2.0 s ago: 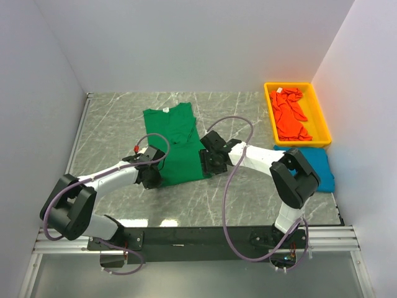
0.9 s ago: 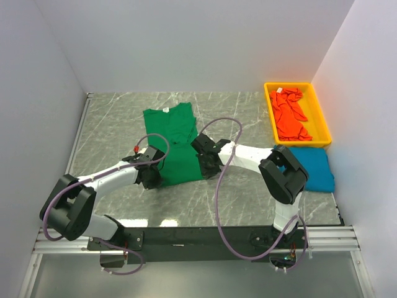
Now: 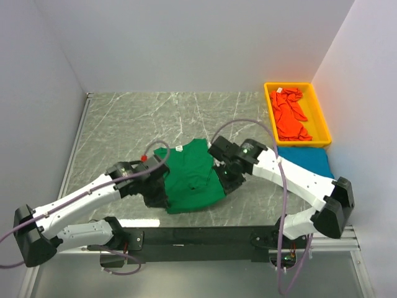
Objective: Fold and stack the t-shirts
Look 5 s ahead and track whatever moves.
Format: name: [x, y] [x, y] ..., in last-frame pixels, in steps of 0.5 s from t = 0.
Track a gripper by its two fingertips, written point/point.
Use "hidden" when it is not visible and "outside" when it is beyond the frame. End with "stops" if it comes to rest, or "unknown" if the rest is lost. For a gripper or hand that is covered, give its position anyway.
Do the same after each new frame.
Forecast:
green t-shirt: [189, 178] [187, 171] [187, 167] [187, 165] [186, 165] [187, 163] [187, 160] stops
robot's left gripper: [168, 206]/[168, 206] [159, 181]/[159, 181] [157, 161]/[157, 161] [156, 158]/[157, 158] [146, 152]/[160, 145] [163, 154]/[169, 150] [161, 143]/[168, 137] [155, 134]/[165, 128] [167, 183]/[169, 182] [150, 173]/[163, 166] [116, 153]/[135, 141]
robot's right gripper: [226, 193]/[226, 193] [213, 161]/[213, 161] [208, 143]/[208, 143] [203, 142]/[204, 142] [204, 143]/[212, 141] [187, 145]/[192, 146] [197, 135]/[201, 138] [201, 139]/[203, 141] [209, 168]/[211, 170] [201, 162]/[204, 163] [177, 176]/[180, 178]

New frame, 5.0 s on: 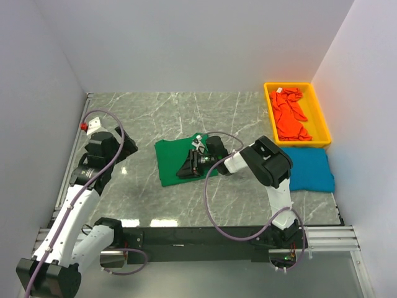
green t-shirt: [186, 160] [186, 160] [186, 160] [186, 160] [186, 160] [186, 160] [186, 160] [185, 160] [184, 162] [186, 164] [190, 167]
robot's left gripper: [114, 153]/[133, 142] [112, 154]/[131, 144] [114, 153]/[134, 144] [130, 153]/[149, 148] [188, 161]/[204, 167] [212, 168]/[224, 176] [214, 172]/[220, 177] [213, 175]/[213, 175] [209, 176]/[209, 176] [211, 177]/[211, 177] [215, 178]/[218, 179]
robot's right gripper: [177, 175]/[180, 178] [167, 142]/[170, 144] [168, 142]/[171, 145] [188, 129]/[197, 132] [242, 155]/[259, 161] [248, 177]/[264, 185] [248, 174]/[263, 182] [242, 172]/[256, 179] [221, 162]/[231, 171] [194, 164]/[203, 171] [202, 170]/[203, 170]

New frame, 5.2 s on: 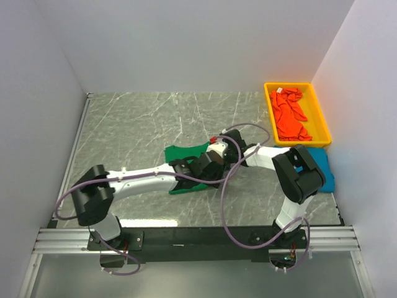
green t-shirt: [192, 168] [221, 170] [253, 166] [273, 169] [286, 170] [297, 168] [301, 169] [304, 169] [307, 169] stops
robot's left gripper: [210, 174]/[221, 179] [154, 139]/[175, 137] [127, 146]/[148, 141] [122, 146]/[143, 139] [122, 146]/[143, 139] [122, 146]/[143, 140] [122, 147]/[143, 141] [122, 149]/[143, 143] [123, 149]/[143, 143] [122, 148]/[142, 141] [113, 139]/[134, 131]
robot's right gripper: [208, 170]/[209, 171] [235, 170]/[237, 170] [268, 160]/[270, 160] [287, 162]/[290, 161] [300, 157]/[302, 156] [314, 157]/[316, 157] [318, 165]/[321, 166] [321, 167]/[323, 167] [325, 164]/[338, 165] [332, 150]/[346, 156] [324, 131]/[340, 145]

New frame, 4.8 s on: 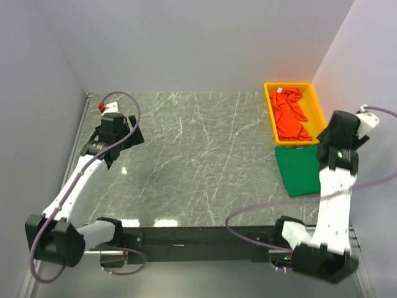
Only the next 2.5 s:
robot's left gripper: [119, 143]/[140, 135] [95, 141]/[116, 129] [81, 159]/[99, 148] [86, 162]/[103, 150] [90, 160]/[107, 150] [100, 161]/[118, 152]
robot's right gripper: [330, 135]/[344, 147] [319, 142]/[339, 154] [306, 161]/[328, 169] [301, 158]/[324, 166] [298, 158]/[320, 164] [289, 157]/[311, 163]

